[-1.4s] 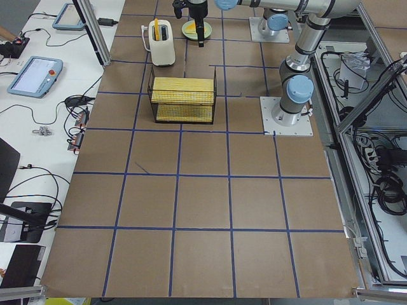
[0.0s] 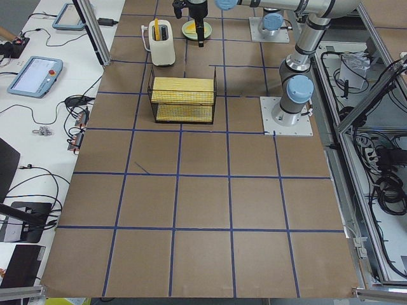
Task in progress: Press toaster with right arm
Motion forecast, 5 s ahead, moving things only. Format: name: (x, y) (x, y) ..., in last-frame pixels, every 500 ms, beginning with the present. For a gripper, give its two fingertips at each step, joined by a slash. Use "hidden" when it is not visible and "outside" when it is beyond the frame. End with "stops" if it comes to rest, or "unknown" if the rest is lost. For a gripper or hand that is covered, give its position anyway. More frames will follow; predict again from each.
left gripper: outside (165, 2)/(165, 1) (162, 9)/(162, 8) (161, 14)/(161, 13) (160, 18)/(160, 18) (158, 22)/(158, 21) (157, 26)/(157, 25) (157, 28)/(157, 27) (157, 29)/(157, 29) (157, 30)/(157, 29) outside

